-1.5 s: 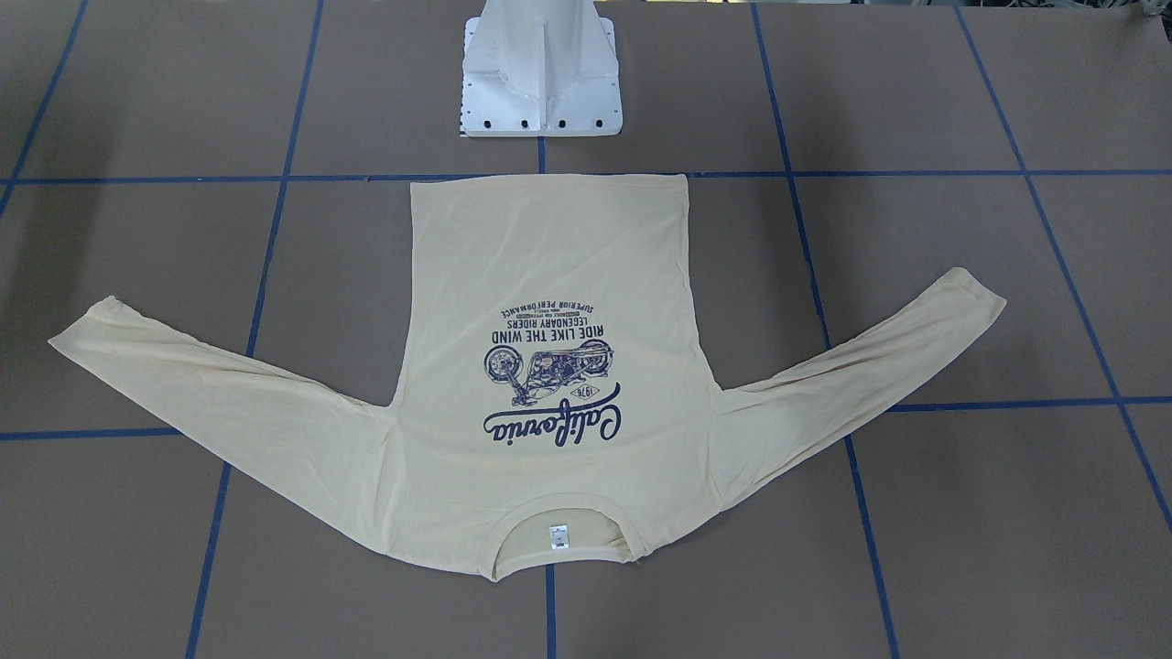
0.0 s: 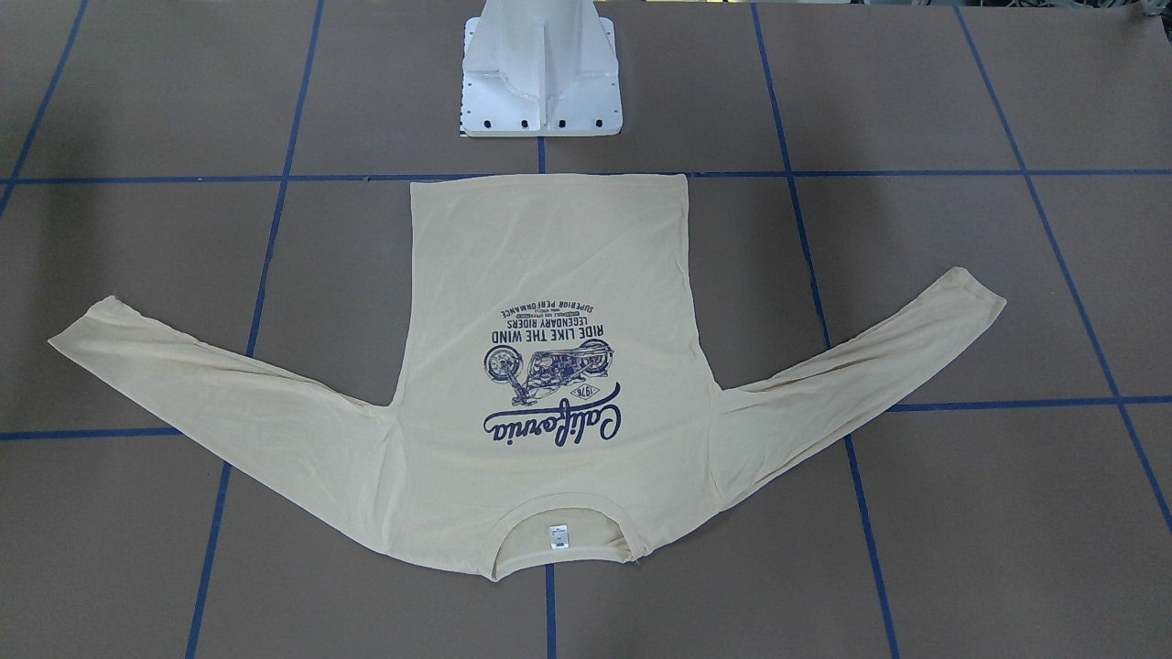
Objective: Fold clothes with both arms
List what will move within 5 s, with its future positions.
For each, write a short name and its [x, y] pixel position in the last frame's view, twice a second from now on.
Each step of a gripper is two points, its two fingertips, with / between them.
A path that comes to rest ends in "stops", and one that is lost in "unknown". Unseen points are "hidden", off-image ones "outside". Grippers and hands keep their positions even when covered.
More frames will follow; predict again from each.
cream long-sleeve printed shirt: [544, 390] [544, 390] [544, 390] [544, 390] [544, 390] [544, 390] [544, 390] [545, 390] [554, 391] [563, 391] [573, 391]
robot's right gripper: outside outside [9, 325]/outside [65, 342]/[5, 352] [75, 340]/[33, 347] [80, 338]/[38, 344] [70, 342]/[51, 345] [71, 341]/[70, 341] [97, 344]/[96, 345] [255, 362]/[253, 362] [437, 390]/[435, 390]

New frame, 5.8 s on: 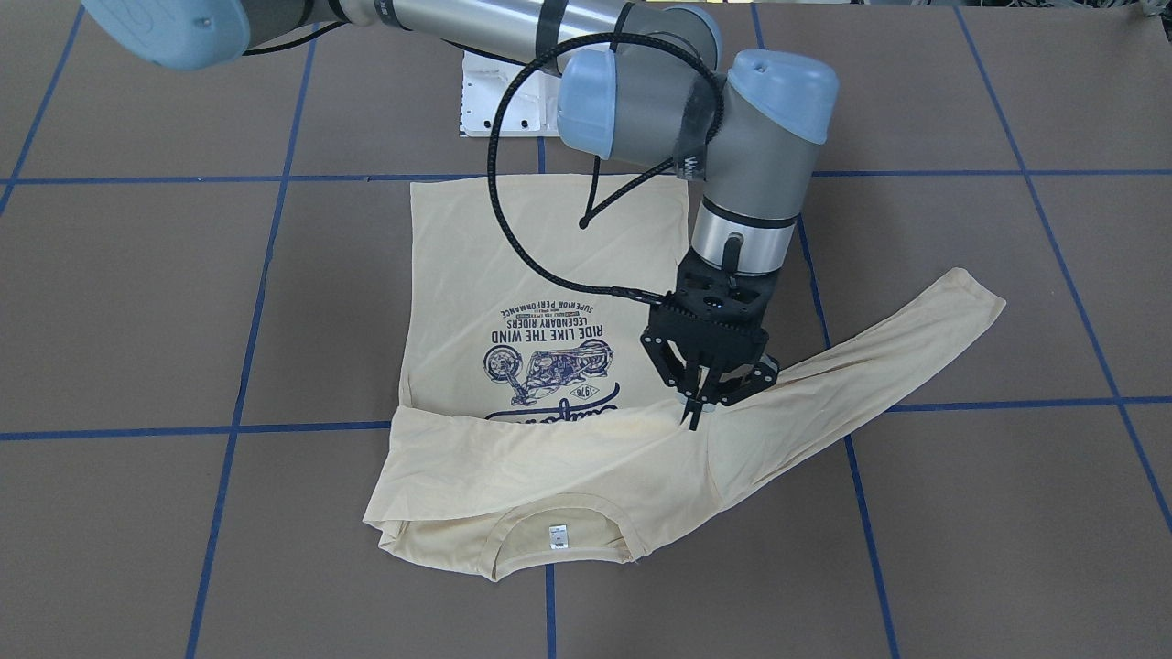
robot's left gripper: outside outside outside outside/[1166, 244] [1160, 290]/[1076, 259] [1082, 295]/[1011, 269] [1039, 299]/[976, 272] [1000, 292]/[944, 264] [982, 288]/[948, 270] [978, 287]/[952, 273] [962, 280]/[961, 280]
robot's right gripper: [686, 422]/[685, 422] [809, 406]/[747, 389] [782, 380]/[693, 356] [603, 364]/[518, 347] [362, 314]/[275, 312] [157, 299]/[69, 309] [85, 279]/[0, 291] stops

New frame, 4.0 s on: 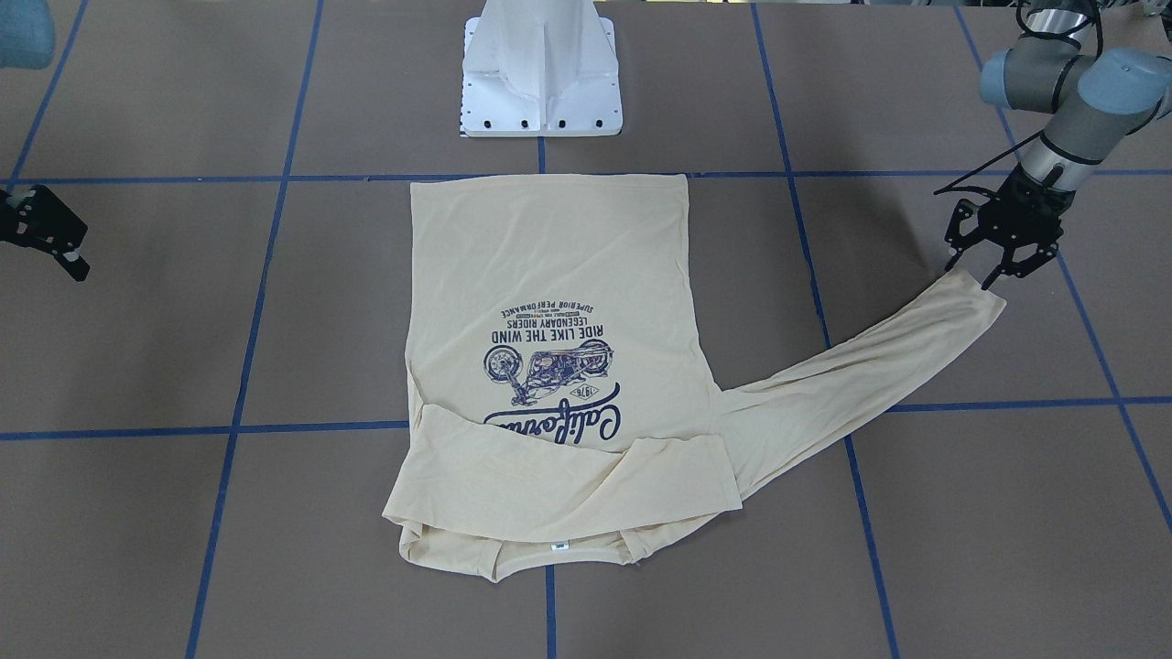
cream long-sleeve printed shirt: [590, 386] [589, 387] [588, 387] [588, 388] [580, 387] [571, 386] [563, 384] stops
robot's left gripper: [982, 288]/[948, 270] [978, 287]/[952, 273] [961, 280]/[961, 280] [957, 300]/[957, 300] [885, 373]/[884, 373] [761, 375]/[761, 375] [557, 384]/[556, 383] [440, 382]/[439, 382] [425, 379]/[369, 365] [504, 355]/[432, 331] [659, 280]/[595, 254]
robot's right gripper: [83, 278]/outside [82, 278]/outside [82, 279]/outside [84, 279]/outside [84, 280]/outside [85, 281]/outside [86, 280]/[1, 292] [88, 281]/[3, 293] [93, 283]/[8, 296] [170, 278]/[92, 286] [312, 225]/[244, 230]

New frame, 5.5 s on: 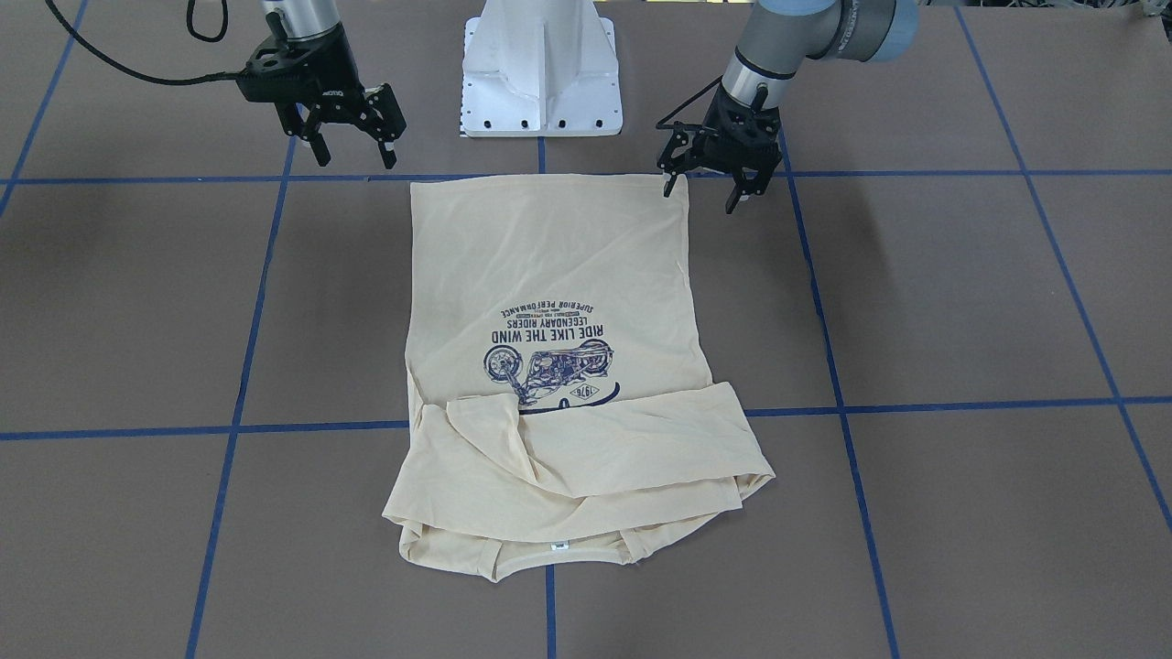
robot's left gripper: [724, 213]/[667, 196] [712, 182]/[668, 176] [690, 178]/[673, 176] [691, 179]/[674, 177] [687, 183]/[672, 181] [679, 181]/[678, 181] stops
robot's right gripper: [389, 168]/[328, 166] [401, 159]/[342, 158] [401, 160]/[342, 158] [401, 161]/[341, 159] [401, 161]/[342, 159] [407, 166]/[348, 163] [441, 186]/[388, 182] [429, 194]/[398, 191] [424, 197]/[397, 194] [421, 193]/[412, 192] [418, 190]/[416, 190]

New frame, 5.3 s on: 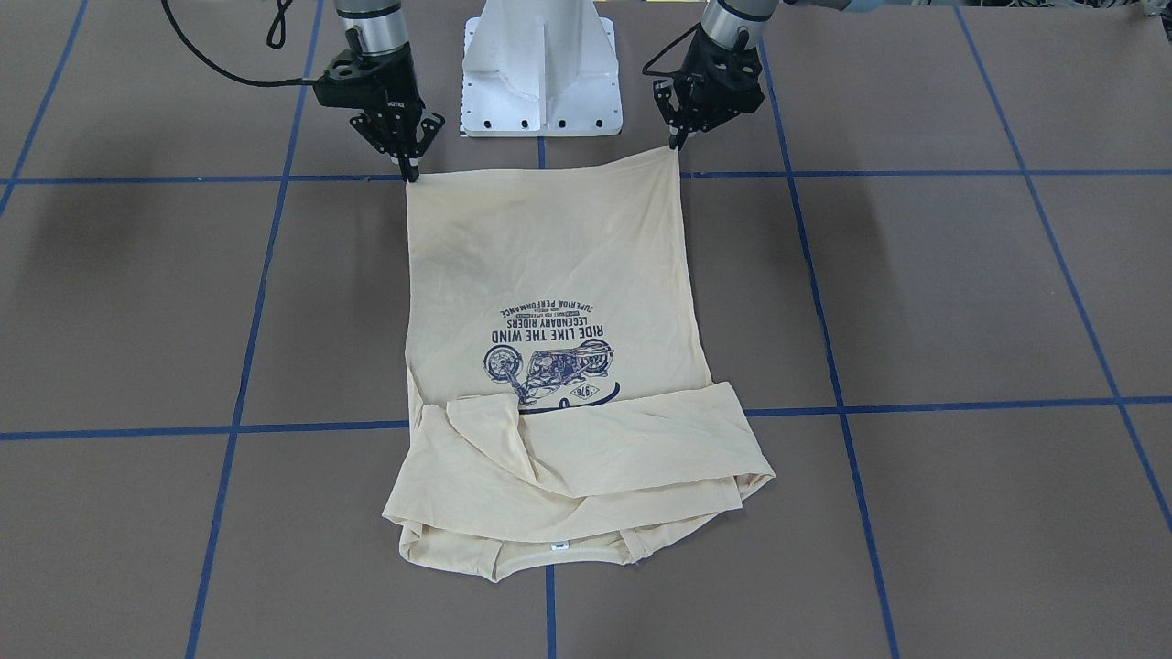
cream long-sleeve printed shirt: [560, 377] [558, 293] [558, 245] [565, 276] [575, 335] stops
robot's left gripper: [674, 150]/[674, 150] [682, 43]/[682, 42] [686, 51]/[686, 51] [688, 189]/[687, 189] [749, 263]/[749, 263] [754, 348]/[754, 348] [750, 378]/[749, 378] [748, 370]/[716, 365] [746, 299]/[684, 284] [707, 254]/[654, 243] [698, 258]/[665, 252]
robot's right gripper: [413, 181]/[411, 181] [386, 77]/[384, 77] [397, 60]/[396, 60] [414, 185]/[412, 185] [407, 281]/[405, 281] [450, 373]/[448, 373] [444, 414]/[442, 414] [450, 422]/[417, 414] [404, 389]/[331, 381] [389, 377]/[315, 371] [391, 376]/[317, 370]

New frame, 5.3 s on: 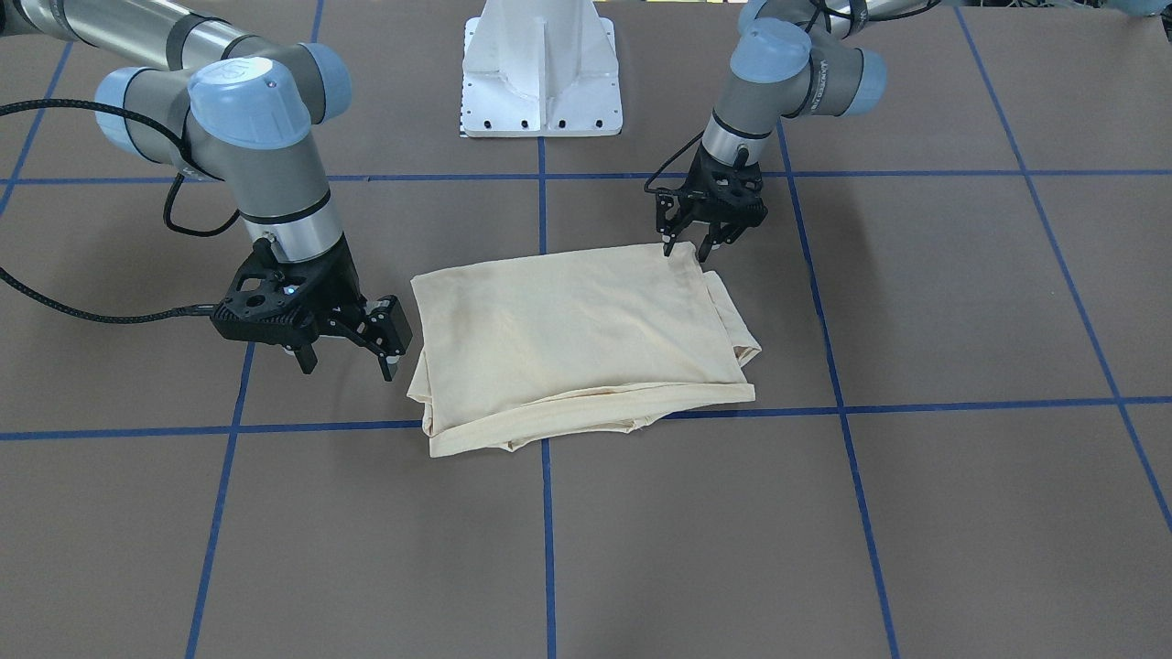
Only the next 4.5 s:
cream long-sleeve printed shirt: [577, 344] [577, 344] [614, 369] [655, 397] [687, 424] [706, 449] [725, 474] stops
robot's left gripper: [700, 259]/[666, 253] [692, 257]/[668, 252] [692, 257]/[692, 256] [783, 351]/[782, 351] [855, 547]/[854, 547] [891, 578]/[846, 564] [917, 531]/[834, 502] stops
robot's right gripper: [391, 376]/[317, 370] [391, 376]/[316, 370] [393, 375]/[319, 370] [395, 376]/[321, 370] [396, 377]/[322, 371] [421, 380]/[349, 371] [560, 413]/[495, 390] [613, 397]/[568, 380] [623, 393]/[591, 382] [622, 394]/[596, 386]

